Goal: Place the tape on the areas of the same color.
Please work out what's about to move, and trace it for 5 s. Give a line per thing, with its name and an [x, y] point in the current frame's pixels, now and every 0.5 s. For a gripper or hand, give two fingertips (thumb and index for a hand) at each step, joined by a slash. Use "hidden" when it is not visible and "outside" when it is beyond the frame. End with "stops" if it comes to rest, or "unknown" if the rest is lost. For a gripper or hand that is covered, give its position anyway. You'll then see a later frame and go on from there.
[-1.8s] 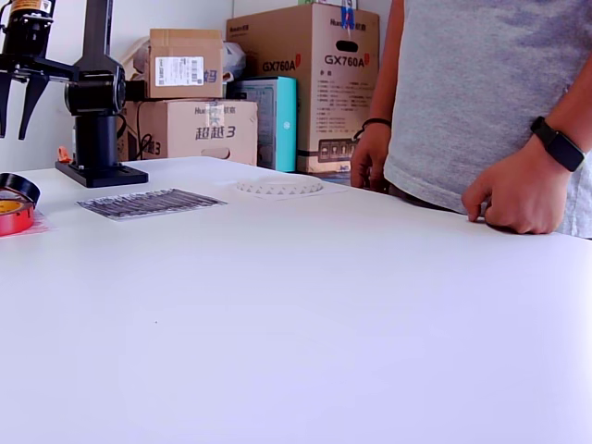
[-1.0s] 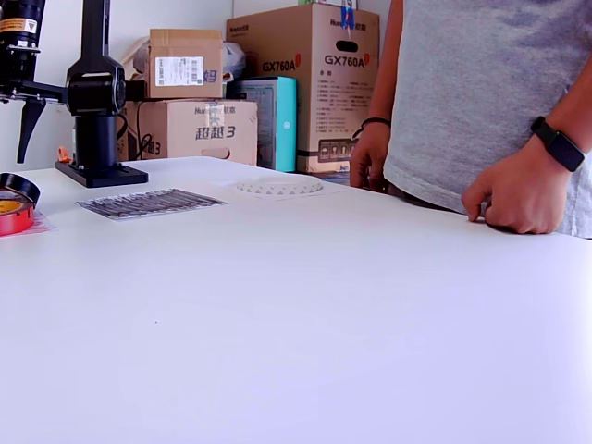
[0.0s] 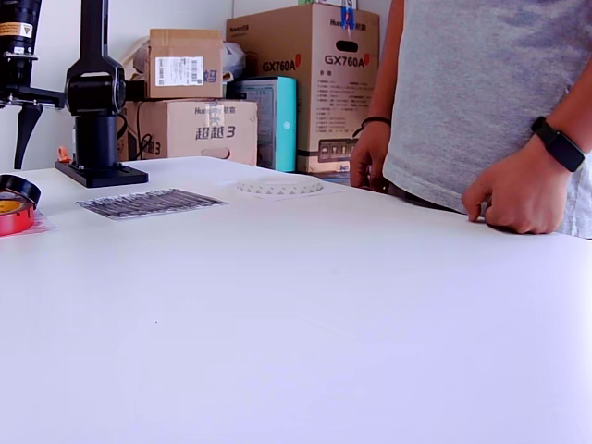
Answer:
black tape roll: [17, 191] [17, 191] [17, 191] [17, 192] [19, 192] [20, 181] [26, 140] [108, 68] [199, 163] [168, 188] [168, 190]
red tape roll: [4, 217] [4, 217] [4, 217] [4, 217] [4, 217] [4, 217] [4, 217] [4, 217] [4, 217] [4, 217] [0, 173]
black robot gripper: [0, 167]/[18, 169] [0, 168]/[21, 170] [0, 173]/[21, 175] [0, 184]/[22, 186] [0, 192]/[22, 193] [1, 183]/[10, 184] [13, 136]/[15, 139] [79, 74]/[88, 73] [176, 176]/[184, 173] [145, 200]/[154, 198] [146, 202]/[154, 200]
hand with bracelet on the left: [375, 189]/[357, 189] [375, 189]/[356, 189] [375, 189]/[357, 189] [376, 189]/[357, 189] [376, 189]/[357, 189] [374, 182]/[357, 184] [375, 154]/[366, 167] outside outside [372, 85]/[368, 96] [386, 95]/[385, 104]
hand with smartwatch on the right: [484, 214]/[473, 219] [484, 214]/[473, 219] [484, 214]/[473, 219] [484, 214]/[473, 219] [484, 214]/[473, 219] [484, 214]/[473, 219] [484, 214]/[473, 219] [484, 214]/[473, 219] [484, 213]/[473, 219] [74, 148]/[38, 157] [6, 173]/[0, 162]

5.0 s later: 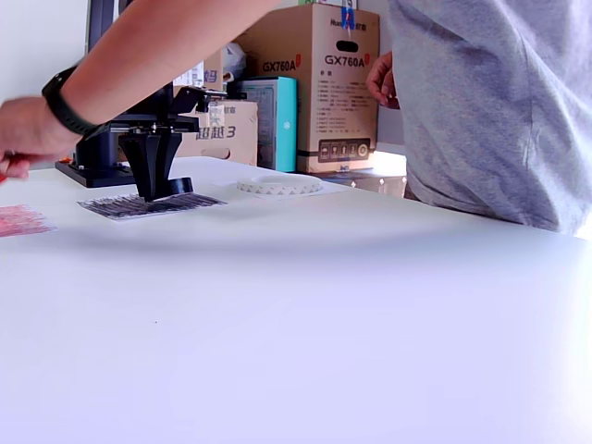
black tape roll: [168, 190] [165, 179] [143, 177] [139, 184] [142, 184] [142, 198] stops
red tape roll: [0, 173] [291, 29] [261, 152] [260, 174] stops
black robot gripper: [146, 202]/[154, 200] [146, 191]/[153, 189] [124, 189]/[132, 187] [121, 195]/[129, 193] [123, 196]/[130, 193] [119, 189]/[142, 188] [179, 150]/[201, 149] [238, 111]/[260, 110] [241, 126]/[262, 125] [244, 141]/[265, 139] [218, 153]/[239, 151]
hand with bracelet on the left: [386, 95]/[385, 104] [383, 110]/[378, 120] [401, 119]/[395, 123] [405, 123]/[401, 126] outside outside outside [389, 171]/[386, 179] stops
hand with smartwatch on the right: [6, 173]/[0, 162] [314, 32]/[299, 28] [295, 151]/[279, 144] [318, 170]/[295, 168] [401, 199]/[393, 203] [404, 197]/[396, 201] [404, 197]/[395, 201] [403, 198]/[395, 202] [415, 201]/[411, 214] [427, 205]/[427, 227] [429, 205]/[430, 229]

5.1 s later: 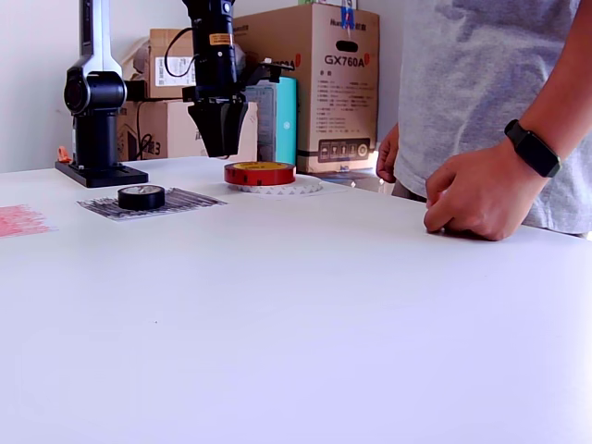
red tape roll: [260, 174] [260, 174] [259, 173] [259, 173] [260, 174] [259, 174] [257, 173] [256, 173] [251, 135] [197, 78] [69, 74]
black robot gripper: [212, 156]/[233, 154] [216, 159]/[239, 157] [220, 166]/[243, 163] [225, 171]/[247, 168] [231, 170]/[253, 166] [235, 171]/[255, 167] [236, 175]/[251, 172] [237, 179]/[247, 176] [226, 142]/[235, 139] [160, 84]/[170, 81] [25, 76]/[38, 73]

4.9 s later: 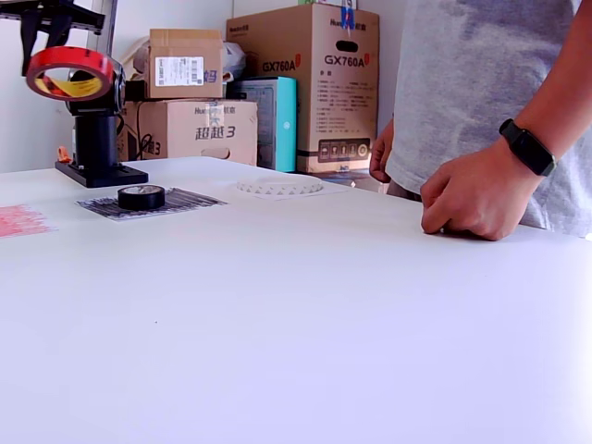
red tape roll: [69, 74] hidden hidden [4, 178] [0, 189] [0, 192] [2, 196] [1, 208] [1, 216] stops
black robot gripper: [25, 76]/[38, 73] outside outside [0, 184]/[0, 184] [0, 194]/[0, 194] [0, 198]/[0, 198] [0, 200]/[0, 200] [0, 208]/[0, 208] [0, 187]/[0, 188] [0, 110]/[0, 115] outside
hand with bracelet on the left: [384, 173]/[380, 180] [382, 173]/[378, 180] [382, 173]/[378, 180] [382, 173]/[378, 180] [381, 173]/[377, 180] [379, 173]/[374, 180] [373, 174]/[365, 179] [375, 180]/[366, 183] [376, 184]/[366, 186] stops

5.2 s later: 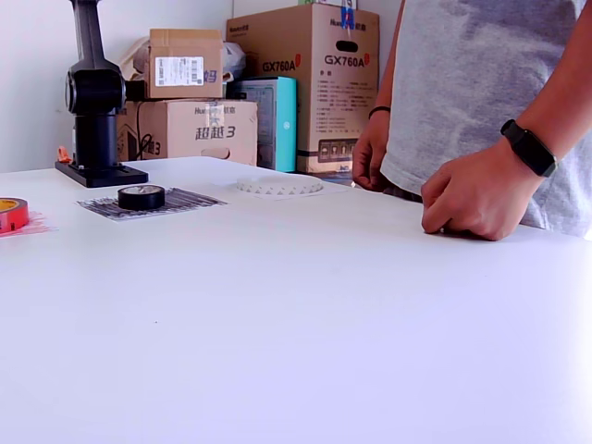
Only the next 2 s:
black robot gripper: outside [155, 0]/[164, 2] [151, 39]/[158, 35] [151, 75]/[159, 68] [153, 91]/[161, 84]

